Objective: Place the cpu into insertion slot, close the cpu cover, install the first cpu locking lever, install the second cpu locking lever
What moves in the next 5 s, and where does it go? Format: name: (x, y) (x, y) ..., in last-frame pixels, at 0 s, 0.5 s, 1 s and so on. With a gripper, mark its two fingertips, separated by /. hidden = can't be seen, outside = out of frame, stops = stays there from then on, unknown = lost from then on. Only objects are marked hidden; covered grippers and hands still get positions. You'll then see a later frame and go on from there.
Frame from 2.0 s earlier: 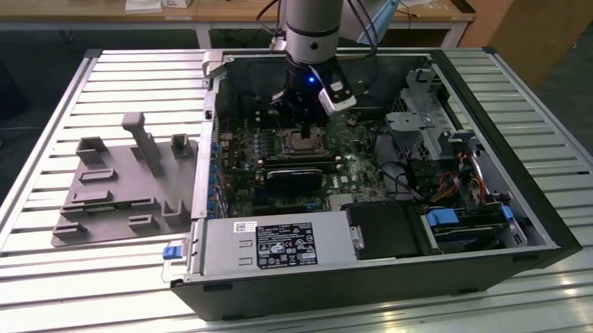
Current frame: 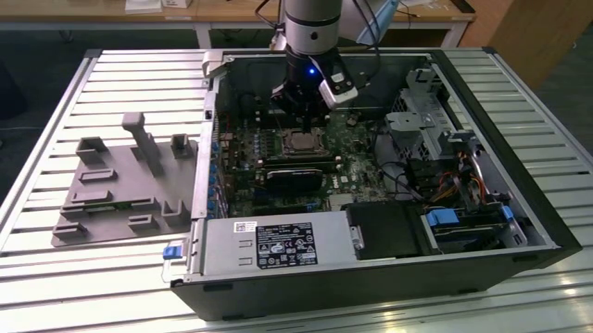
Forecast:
gripper: (306, 133)/(305, 133) (306, 132)/(306, 132) (306, 132)/(306, 132) (306, 131)/(306, 131) (306, 131)/(306, 131) (306, 131)/(306, 131) (306, 130)/(306, 130) (306, 130)/(306, 130) (305, 130)/(305, 130) (298, 130)/(298, 130) (291, 130)/(291, 130)

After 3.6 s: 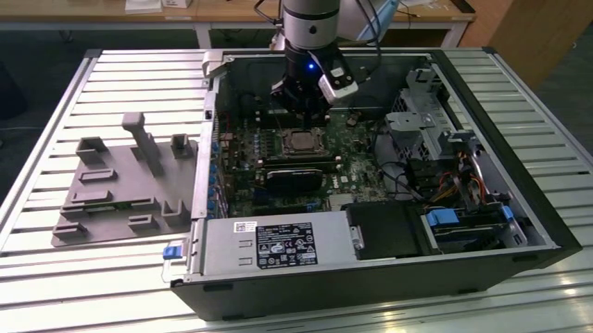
gripper: (306, 130)/(306, 130) (304, 130)/(304, 130) (297, 130)/(297, 130) (289, 130)/(289, 130) (281, 131)/(281, 131) (276, 131)/(276, 131) (271, 131)/(271, 131) (270, 127)/(270, 127) (269, 124)/(268, 124) (267, 120)/(267, 120) (266, 117)/(266, 117)

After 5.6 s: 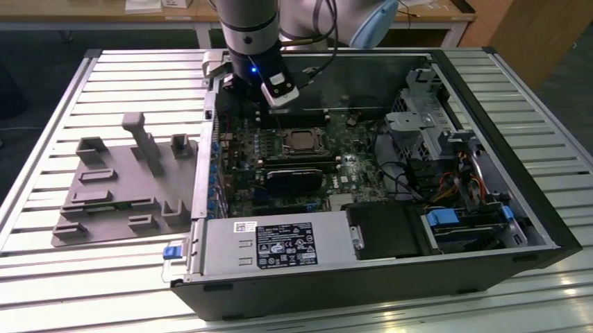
metal CPU locking lever: (278, 119) (278, 119) (280, 119) (283, 118) (289, 120) (296, 122) stops
gripper: (266, 114)/(266, 114) (267, 113)/(267, 113) (271, 113)/(271, 113) (278, 112)/(278, 112) (286, 112)/(286, 112) (287, 112)/(287, 112) (290, 112)/(290, 112) (294, 112)/(294, 112) (298, 112)/(298, 112) (300, 113)/(300, 113) (301, 117)/(301, 117)

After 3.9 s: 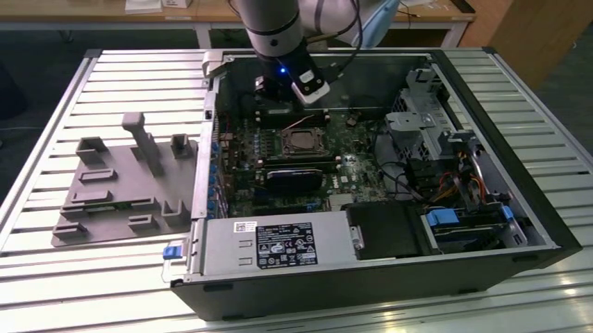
gripper: (298, 112)/(298, 112) (300, 113)/(300, 113) (301, 116)/(301, 116) (302, 119)/(302, 119) (303, 121)/(303, 121) stops

